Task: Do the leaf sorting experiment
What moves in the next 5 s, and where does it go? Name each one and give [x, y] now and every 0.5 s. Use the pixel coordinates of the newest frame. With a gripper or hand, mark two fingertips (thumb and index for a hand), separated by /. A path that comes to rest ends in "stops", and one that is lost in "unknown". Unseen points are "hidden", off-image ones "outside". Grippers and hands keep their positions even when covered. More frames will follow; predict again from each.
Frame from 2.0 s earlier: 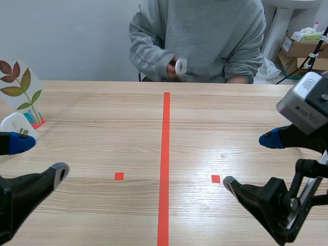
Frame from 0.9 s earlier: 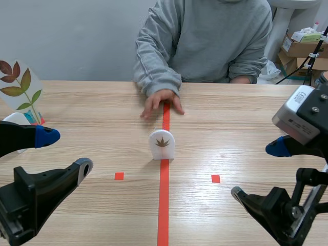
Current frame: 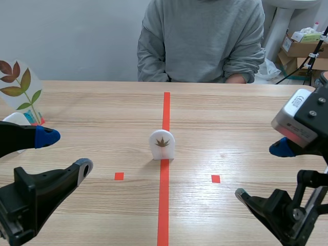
white card with maple leaf: [162, 145] [162, 145] [162, 145] [162, 145] [162, 145] [162, 145] [161, 146] [161, 146] [215, 134] [283, 119] [294, 135]
robot's left gripper: [65, 142]/[91, 165] [65, 142]/[91, 165] [62, 149]/[88, 174] stops
robot's right gripper: [236, 187]/[268, 149] [237, 189]/[269, 150] [259, 156]/[285, 122] [212, 144]/[229, 116] [163, 148]/[178, 122] [153, 158]/[165, 136] [156, 151]/[161, 141] [158, 147]/[159, 144] [199, 97]/[201, 96] [279, 117]/[282, 116] [297, 136]/[300, 136]

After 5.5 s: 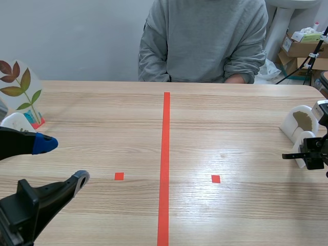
green leaf cutout on purple base: hidden hidden hidden [185, 43] [168, 105] [167, 110] stops
hand on the left: outside outside outside [187, 53]/[191, 63] [175, 120]/[162, 124] [178, 100]/[157, 104] outside outside outside outside outside
robot's left gripper: [62, 149]/[88, 175] [62, 149]/[88, 175] [62, 149]/[88, 175] [62, 145]/[88, 171] [62, 140]/[89, 165] [62, 139]/[89, 165] [63, 137]/[89, 163] [63, 137]/[89, 163] [63, 137]/[89, 163] [63, 137]/[89, 162] [83, 119]/[102, 144]
robot's right gripper: [302, 146]/[305, 146] [288, 152]/[321, 151] [305, 123]/outside [269, 126]/[314, 93] [258, 140]/[295, 98] [260, 141]/[298, 99] stops

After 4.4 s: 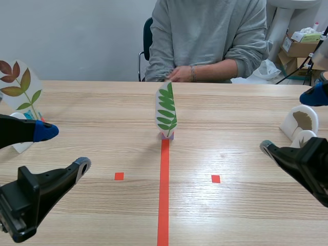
green leaf cutout on purple base: [167, 110] [167, 110] [167, 110] [167, 110] [167, 110] [170, 113] [173, 114] [133, 111] [58, 114] [20, 124] [14, 120]
white card with small leaf sprig: [19, 132] hidden hidden [19, 132] [19, 132] [19, 132] [19, 132] hidden [19, 132] [17, 132] [11, 133]
robot's left gripper: [63, 137]/[89, 163] [79, 118]/[98, 143] [116, 113]/[134, 136] [160, 112]/[180, 132] [169, 109]/[190, 130] [177, 117]/[182, 121] [180, 119]/[180, 119] [150, 109]/[150, 109] [56, 110]/[56, 110] [20, 116]/[20, 116] [14, 114]/[14, 114]

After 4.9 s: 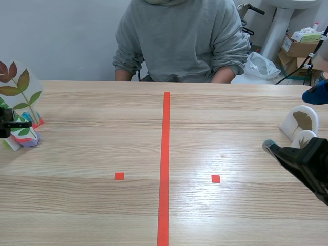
white card with fern leaf: hidden hidden [158, 112] [162, 118] [167, 125] stops
hand on the left: outside outside [167, 115]/[151, 120] [168, 103]/[150, 109] [170, 89]/[149, 95] outside outside outside outside outside outside
robot's left gripper: [14, 113]/[14, 113] [6, 115]/[21, 115] [8, 112]/[35, 114] outside/[0, 64] [28, 109]/[58, 132] [49, 128]/[74, 153] [49, 128]/[74, 153] [49, 128]/[74, 153] [49, 128]/[74, 153] [81, 127]/[100, 151] [131, 117]/[146, 135]
robot's right gripper: [263, 140]/[301, 97] [263, 140]/[301, 97] [264, 140]/[301, 97] [264, 140]/[301, 97] [261, 136]/[297, 97] [261, 140]/[294, 108] stops

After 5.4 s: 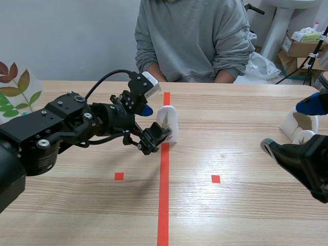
white card with fern leaf: [167, 125] [167, 125] [169, 127] [170, 130] [151, 125] [83, 131] [18, 149] [8, 149] [8, 154] stops
robot's left gripper: [154, 115]/[169, 132] [167, 121]/[184, 137] [171, 122]/[183, 133] [177, 127]/[177, 127] [170, 114]/[170, 115] [87, 126]/[88, 127] [16, 132]/[16, 132] [9, 138]/[9, 138] [9, 144]/[11, 144] outside/[27, 140] outside/[28, 87]

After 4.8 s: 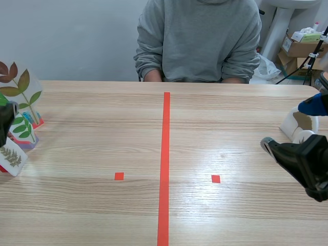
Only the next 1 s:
robot's left gripper: outside/[17, 107] [14, 104]/[53, 131] [32, 145]/[65, 181]
robot's right gripper: [262, 138]/[297, 107] [255, 138]/[293, 102] [254, 154]/[290, 122]

